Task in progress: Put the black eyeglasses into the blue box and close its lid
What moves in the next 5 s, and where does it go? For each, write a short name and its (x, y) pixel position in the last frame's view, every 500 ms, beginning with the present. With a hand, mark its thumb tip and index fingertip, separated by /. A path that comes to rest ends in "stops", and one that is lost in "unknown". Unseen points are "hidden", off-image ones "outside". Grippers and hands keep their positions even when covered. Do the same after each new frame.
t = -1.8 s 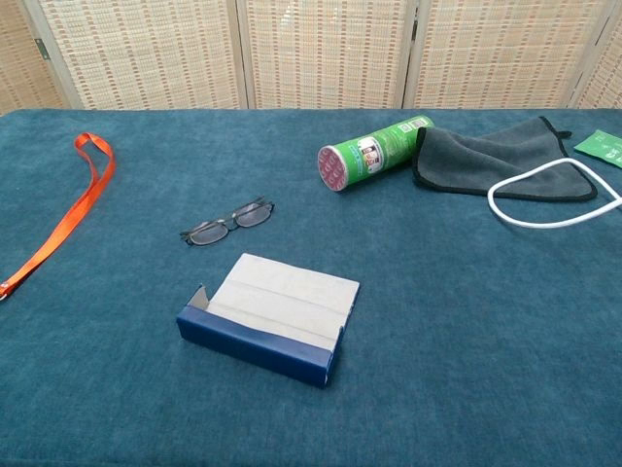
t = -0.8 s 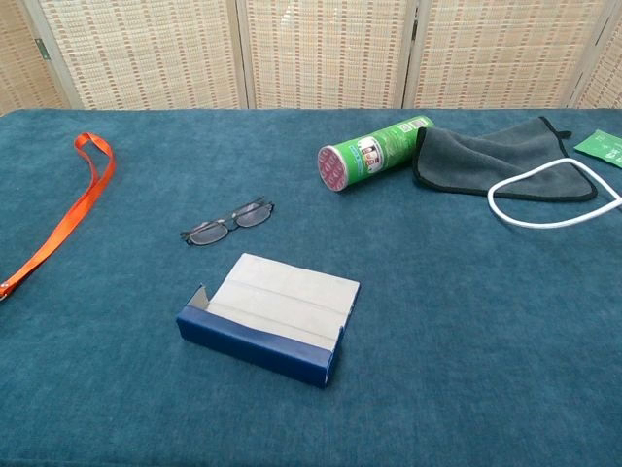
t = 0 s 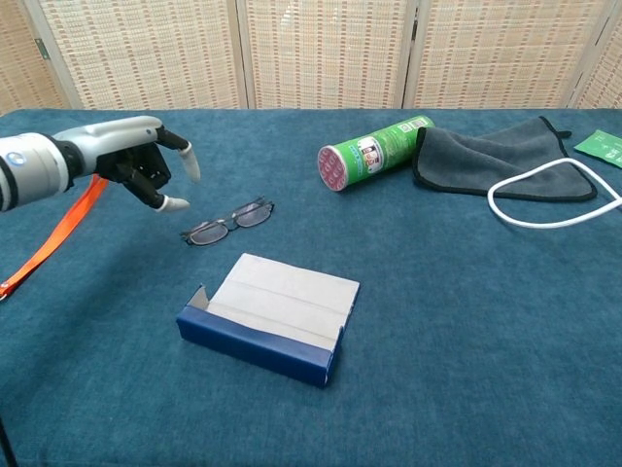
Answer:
black eyeglasses: (228, 222) (228, 222) (240, 234) (250, 243) (250, 243) (250, 240) (255, 241) (261, 263) (263, 305) (263, 316) (263, 318)
left robot hand: (187, 204)/(197, 179) (217, 225)/(225, 200) (228, 237)/(238, 211) (238, 247)/(248, 223) (245, 249)/(250, 234) (251, 241)/(252, 231) (255, 241)/(256, 232) (258, 261)/(259, 253) (257, 302)/(260, 295) (261, 291)/(293, 269) (244, 278)/(288, 276)

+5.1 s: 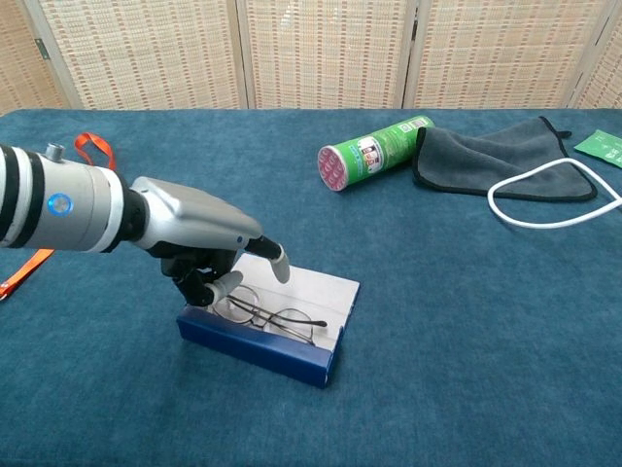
black eyeglasses: (263, 318) (259, 325) (250, 335) (248, 337) (248, 337) (247, 341) (246, 345) (249, 354) (250, 357) (250, 357) (247, 334)
blue box with folding lid: (270, 316) (270, 316) (261, 326) (256, 333) (256, 333) (254, 339) (254, 339) (254, 340) (254, 340) (254, 340) (246, 319)
left robot hand: (240, 276)/(285, 280) (228, 300)/(261, 311) (218, 315)/(246, 329) (215, 301)/(266, 295) (190, 302)/(241, 291) (182, 307)/(228, 303) (177, 315)/(217, 317) (179, 330)/(212, 336) (186, 367)/(265, 314) (249, 397)/(333, 322) (273, 358)/(332, 291)

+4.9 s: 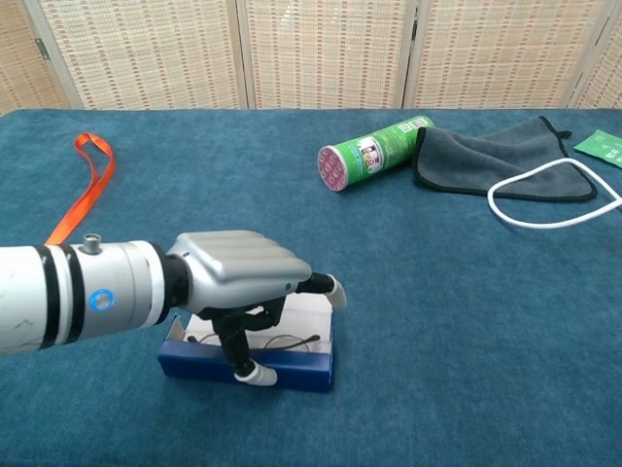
black eyeglasses: (252, 348) (227, 276) (170, 234) (170, 234) (170, 234) (174, 238) (194, 251) (203, 256) (204, 257) (179, 264) (173, 266)
blue box with folding lid: (253, 333) (222, 265) (159, 234) (159, 234) (159, 234) (158, 238) (164, 263) (177, 275) (178, 278) (162, 291) (158, 294)
left robot hand: (275, 377)/(341, 308) (263, 278)/(294, 219) (206, 224)/(219, 175) (157, 225)/(188, 183) (95, 218)/(126, 204) (87, 275)/(120, 270) (139, 299)/(173, 295) (179, 241)/(213, 231) (171, 238)/(212, 218) (128, 239)/(159, 229) (152, 259)/(182, 227)

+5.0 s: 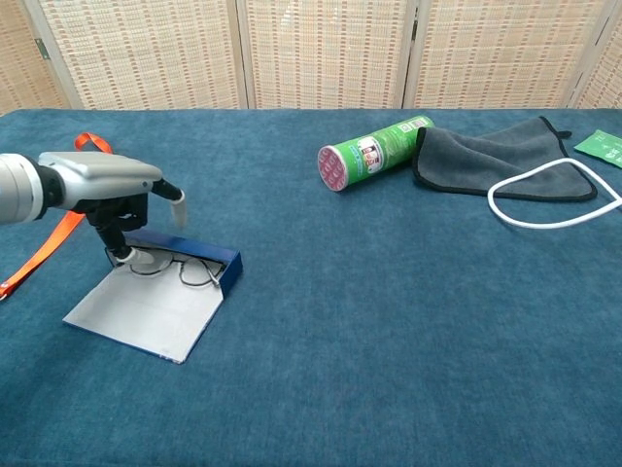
black eyeglasses: (173, 266) (173, 266) (164, 240) (157, 230) (155, 229) (155, 229) (155, 229) (155, 229) (155, 229) (156, 229) (161, 224)
blue box with folding lid: (158, 294) (158, 294) (157, 266) (152, 251) (151, 249) (151, 249) (151, 249) (151, 249) (151, 249) (151, 249) (155, 242)
left robot hand: (152, 259)/(182, 227) (178, 266)/(206, 234) (168, 235)/(177, 213) (159, 226)/(180, 178) (158, 231)/(193, 166) (154, 264)/(199, 193) (144, 299)/(197, 226) (118, 297)/(172, 220) (117, 299)/(167, 225) (117, 300)/(163, 229) (114, 288)/(151, 226)

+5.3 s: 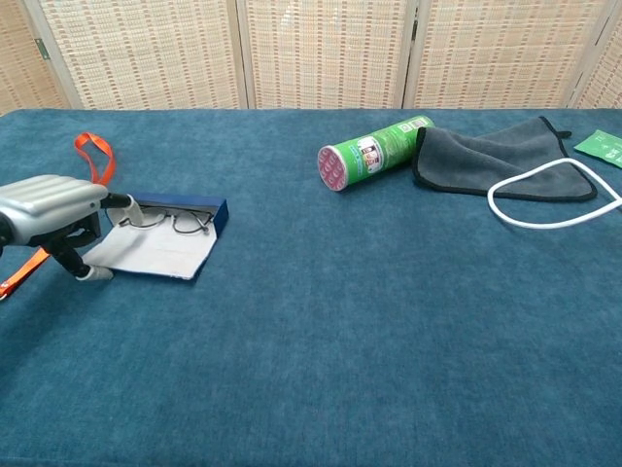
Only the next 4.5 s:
black eyeglasses: (166, 219) (171, 215) (171, 215) (153, 230) (121, 238) (111, 234) (108, 234) (107, 235) (120, 242) (126, 246)
blue box with folding lid: (158, 234) (165, 222) (165, 222) (146, 233) (113, 236) (107, 226) (105, 230) (105, 233) (118, 239) (124, 244)
left robot hand: (111, 275)/(139, 223) (124, 241)/(138, 214) (141, 243)/(140, 235) (122, 239)/(121, 230) (95, 220)/(96, 211) (101, 207)/(107, 190) (91, 210)/(117, 174) (99, 241)/(127, 202) (118, 255)/(142, 215) (79, 226)/(105, 149)

